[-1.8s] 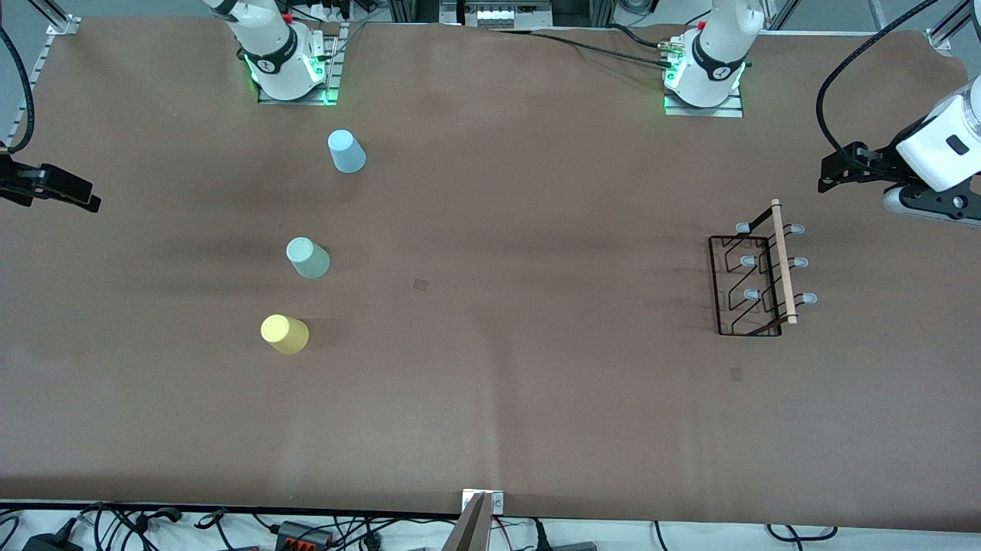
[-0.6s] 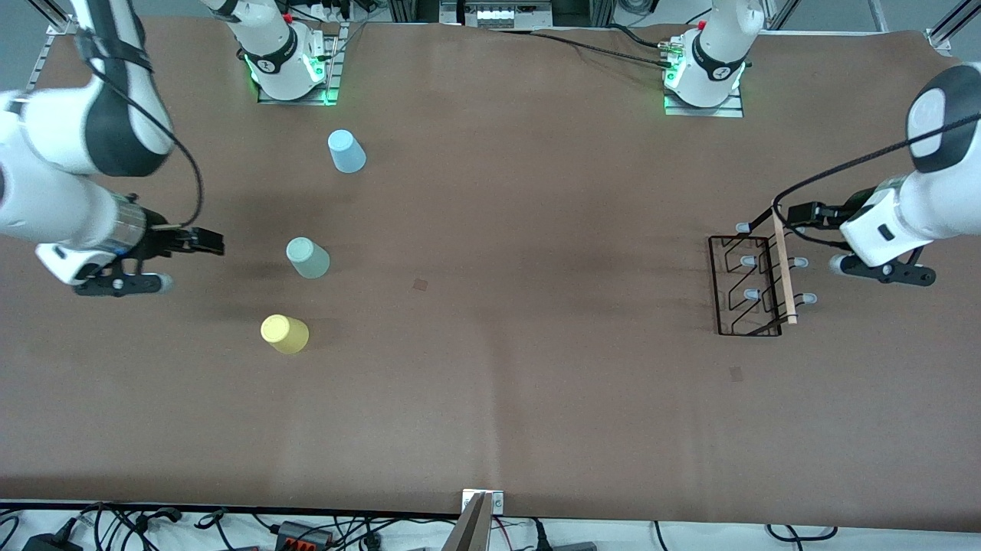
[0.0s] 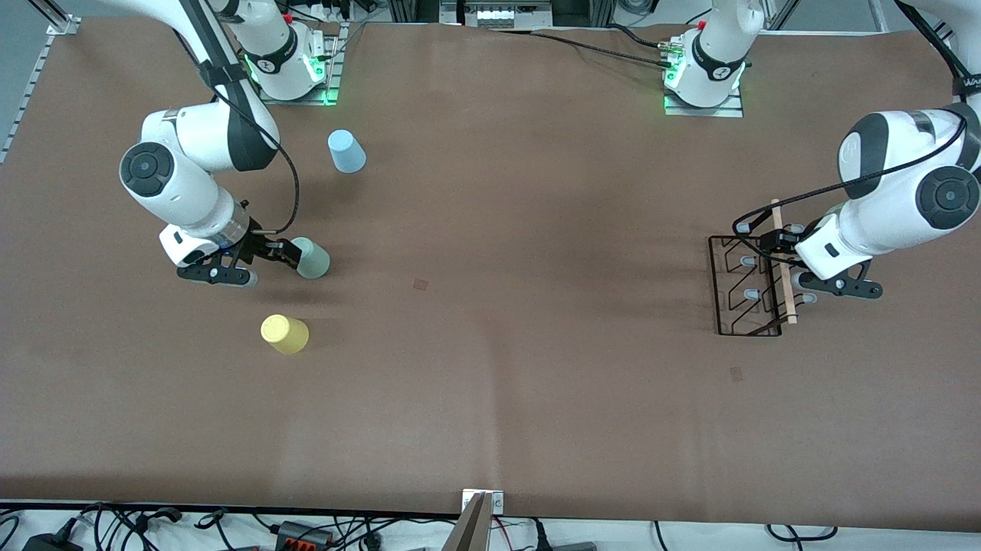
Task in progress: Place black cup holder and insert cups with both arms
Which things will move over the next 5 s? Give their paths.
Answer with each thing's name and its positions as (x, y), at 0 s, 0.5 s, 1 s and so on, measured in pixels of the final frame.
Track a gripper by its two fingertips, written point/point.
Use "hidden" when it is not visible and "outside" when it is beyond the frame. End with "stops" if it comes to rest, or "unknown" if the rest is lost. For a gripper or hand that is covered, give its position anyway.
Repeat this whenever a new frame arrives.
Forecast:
black wire cup holder with wooden handle: (757, 274) (757, 274) (757, 274) (757, 275) (723, 268) (637, 249) (540, 240) (475, 247) (464, 245) stops
pale green cup: (308, 257) (308, 257) (308, 257) (308, 257) (302, 255) (286, 249) (275, 245) (274, 245) (273, 245) (286, 224) (316, 206)
robot's left gripper: (766, 251)/(811, 258) (768, 254)/(797, 258) (770, 253)/(790, 256) (775, 253)/(783, 254) (785, 244)/(794, 246) (686, 221)/(695, 223) (535, 208)/(543, 209) (464, 221)/(472, 222) (453, 216)/(465, 218) (447, 221)/(490, 229) (568, 235)/(621, 240)
robot's right gripper: (251, 261)/(293, 265) (263, 263)/(302, 270) (278, 260)/(315, 268) (284, 251)/(320, 259) (290, 253)/(316, 259) (270, 242)/(299, 247) (256, 240)/(286, 244) (255, 240)/(285, 244) (254, 240)/(284, 244) (250, 234)/(281, 239) (334, 170)/(363, 181)

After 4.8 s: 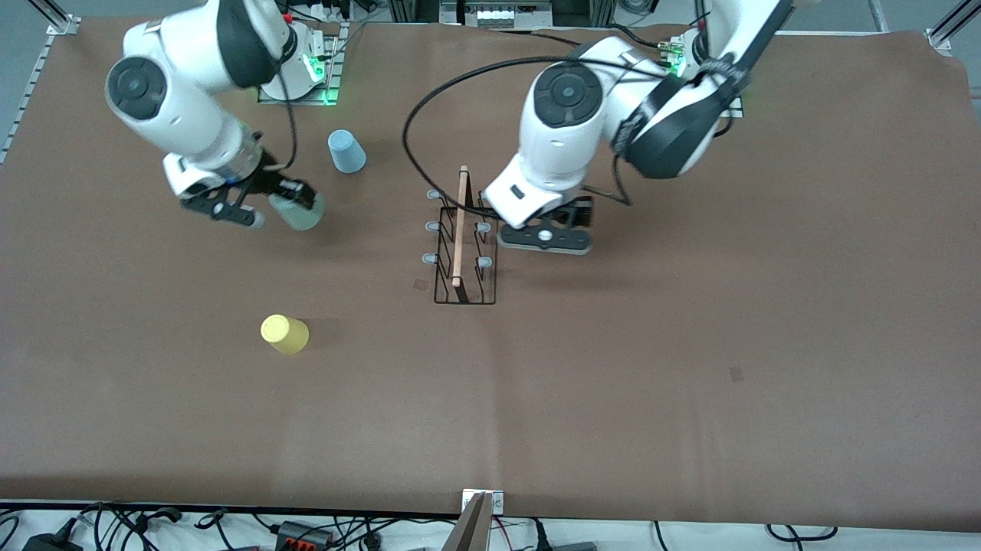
pale green cup: (296, 207) (346, 206) (395, 206) (436, 205) stops
yellow cup: (285, 334) (285, 334) (285, 334) (285, 334) (285, 334) (285, 334) (285, 334) (286, 335) (335, 301) (388, 266) (409, 267)
robot's left gripper: (511, 225)/(562, 230) (655, 258)/(709, 267) (721, 252)/(775, 260) (781, 228)/(833, 233) (808, 196)/(871, 203) (797, 187)/(858, 195) (786, 178)/(845, 187) (795, 187)/(854, 195) (840, 192)/(902, 196) (835, 192)/(897, 201) (830, 181)/(892, 191)
robot's right gripper: (278, 198)/(307, 206) (395, 160)/(421, 173) (415, 178)/(440, 191) (403, 182)/(438, 202) (262, 245)/(306, 253) (230, 315)/(274, 314) (253, 333)/(294, 331) (267, 334)/(299, 332) (270, 319)/(300, 318) (385, 247)/(416, 254) (408, 236)/(438, 245)

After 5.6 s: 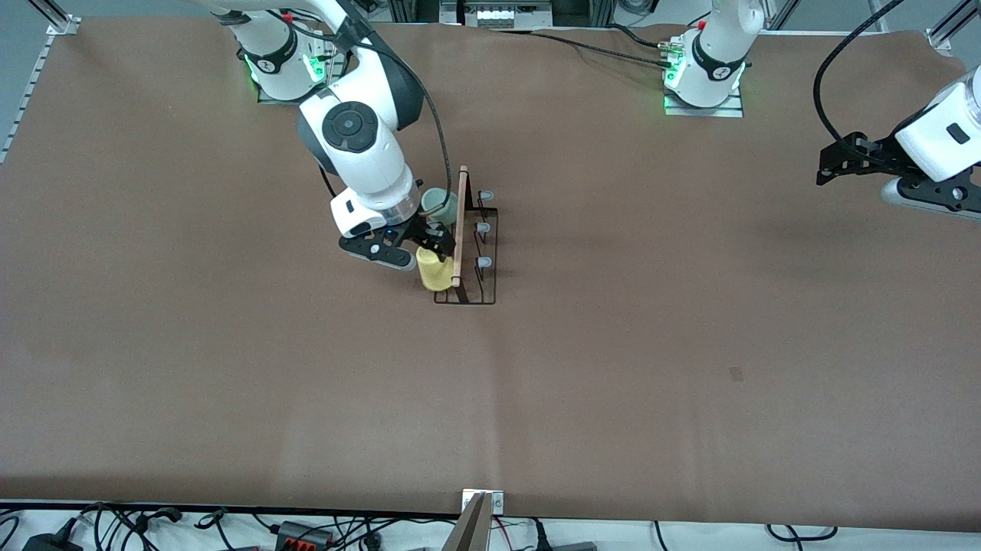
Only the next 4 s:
robot's right gripper: (400, 247)/(441, 258) (273, 244)/(318, 261) (36, 221)/(99, 227) (11, 198)/(76, 203) (33, 206)/(94, 209) (44, 206)/(105, 209) (43, 206)/(103, 210) (40, 206)/(101, 209) (35, 203)/(96, 207)

